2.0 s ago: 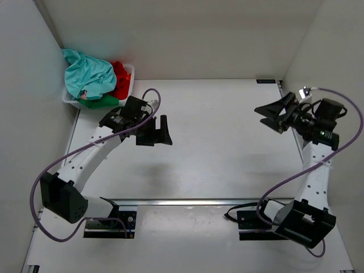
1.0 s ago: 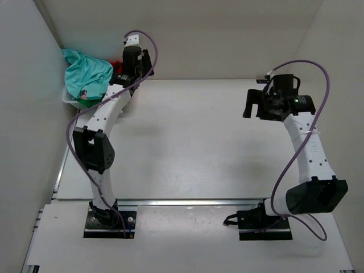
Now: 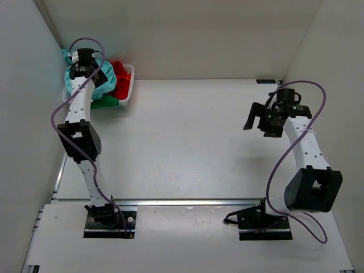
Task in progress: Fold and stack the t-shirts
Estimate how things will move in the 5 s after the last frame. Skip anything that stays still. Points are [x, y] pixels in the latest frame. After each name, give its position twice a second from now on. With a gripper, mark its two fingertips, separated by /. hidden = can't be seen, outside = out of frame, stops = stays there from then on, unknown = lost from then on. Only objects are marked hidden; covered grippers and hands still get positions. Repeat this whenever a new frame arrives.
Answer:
teal t-shirt: [89, 75] [89, 76] [89, 72] [90, 70] [112, 74] [182, 108] [200, 132] [200, 137] [200, 137] [193, 137] [186, 119]
robot's left gripper: [87, 91]/[100, 83] [98, 97]/[100, 96] [101, 84]/[101, 84] [102, 75]/[102, 75] [127, 15]/[127, 15] [162, 43]/[162, 43] [160, 100]/[160, 100] [156, 107]/[156, 107] [150, 109]/[150, 109] [147, 113]/[147, 113] [140, 89]/[140, 89]
robot's right gripper: [244, 128]/[265, 135] [222, 138]/[241, 145] [229, 144]/[231, 146] [232, 137]/[233, 137] [245, 130]/[246, 131] [247, 118]/[248, 119] [216, 134]/[222, 135] [179, 151]/[188, 147] [161, 158]/[172, 151] [160, 157]/[165, 153] [188, 119]/[190, 118]

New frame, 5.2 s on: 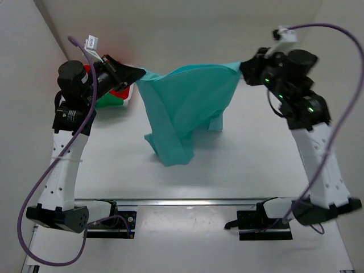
teal t-shirt: [183, 106] [205, 118] [216, 126] [227, 108] [198, 103] [189, 126] stops
robot's left gripper: [145, 70]/[145, 70] [144, 95]/[144, 95] [178, 72]/[178, 72] [178, 50]/[178, 50] [160, 95]/[165, 86] [138, 92]/[140, 91] [152, 170]/[159, 169] [148, 184]/[156, 182] [154, 182]/[160, 180] [158, 180]/[158, 180] [154, 164]/[154, 164]
robot's right gripper: [237, 65]/[239, 65] [277, 82]/[280, 82] [272, 75]/[274, 75] [286, 44]/[289, 44] [180, 155]/[181, 154] [164, 157]/[174, 152] [230, 145]/[241, 148] [234, 148]/[245, 150] [239, 148]/[251, 152] [240, 143]/[251, 147] [243, 139]/[244, 139]

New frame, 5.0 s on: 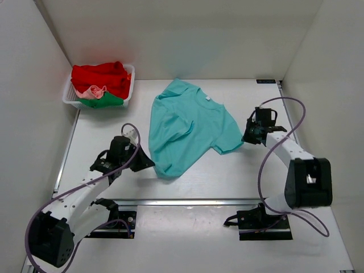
teal t-shirt: [189, 127] [219, 115] [221, 115] [220, 108] [248, 94] [259, 107] [223, 128] [218, 140] [217, 144] stops
robot's left gripper: [154, 164]/[154, 164] [140, 105]/[140, 105] [125, 51]/[125, 51] [135, 50]/[135, 50] [123, 43]/[123, 43] [169, 135]/[171, 134] [185, 131]/[187, 130] [176, 120]/[177, 119] [173, 136]/[175, 132] [171, 129]/[175, 123] [176, 129]/[178, 126]
robot's right gripper: [243, 139]/[244, 139] [283, 78]/[285, 79] [310, 42]/[312, 42] [284, 36]/[285, 37] [293, 33]/[294, 33] [242, 64]/[243, 64] [243, 77]/[244, 77] [248, 109]/[249, 110] [246, 132]/[247, 132] stops

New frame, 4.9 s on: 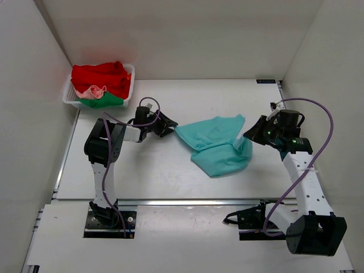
teal t-shirt: [217, 144] [217, 144] [215, 137] [213, 129] [214, 103] [213, 92] [193, 131] [192, 142] [191, 140] [192, 137] [192, 135]
robot's left gripper: [173, 130]/[177, 124] [176, 126]/[176, 126] [119, 62]/[119, 62] [138, 73]/[138, 73] [139, 47]/[139, 47] [136, 84]/[136, 84] [143, 154]/[143, 154] [137, 164]/[137, 164] [129, 164]/[129, 164] [129, 158]/[129, 158] [130, 156]/[130, 156]
robot's right gripper: [244, 134]/[245, 134] [248, 131]/[250, 131] [288, 77]/[290, 76] [278, 60]/[280, 60] [289, 24]/[290, 25] [266, 75]/[267, 76] [235, 164]/[236, 164] [239, 172]/[240, 173] [236, 155]/[237, 156] [238, 138]/[239, 138] [236, 129]/[237, 129]

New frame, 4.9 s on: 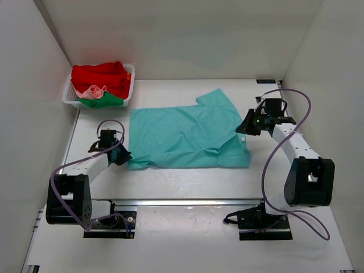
teal t-shirt: [192, 135] [191, 133] [191, 133] [189, 134] [183, 139] [184, 143] [188, 152] stops
robot's left gripper: [131, 157]/[131, 157] [125, 146]/[133, 140] [135, 152]/[142, 149] [134, 160]/[141, 158] [130, 168]/[137, 167] [130, 170]/[135, 170] [128, 172]/[135, 171] [126, 136]/[137, 134] [127, 128]/[140, 126] [125, 125]/[138, 122] [132, 124]/[135, 124]
robot's right gripper: [237, 130]/[238, 130] [233, 116]/[237, 117] [228, 132]/[232, 133] [232, 164]/[234, 165] [231, 164]/[234, 165] [230, 166]/[231, 166] [238, 182]/[239, 182] [231, 140]/[238, 142] [227, 113]/[239, 115] [226, 105]/[237, 107] [225, 107]/[236, 109]

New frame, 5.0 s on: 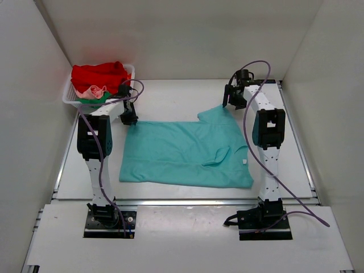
teal t-shirt: [188, 152] [188, 151] [188, 151] [188, 152] [185, 156] [184, 160] [183, 162] [183, 164] [183, 166] stops
robot's left gripper: [131, 125]/[135, 124] [136, 123]/[136, 123] [136, 123]/[136, 123] [134, 125]/[134, 125] [130, 128]/[130, 128] [124, 139]/[124, 139] [124, 137]/[124, 137] [121, 143]/[121, 143] [121, 146]/[121, 146] [121, 147]/[122, 147] [113, 137]/[121, 136]
robot's right gripper: [225, 107]/[236, 109] [221, 104]/[232, 106] [220, 107]/[221, 107] [217, 107]/[218, 107] [222, 130]/[224, 130] [228, 141]/[229, 141] [228, 151]/[229, 150] [226, 159]/[227, 159] [228, 165]/[230, 165] [226, 173]/[227, 173] [224, 178]/[231, 178]

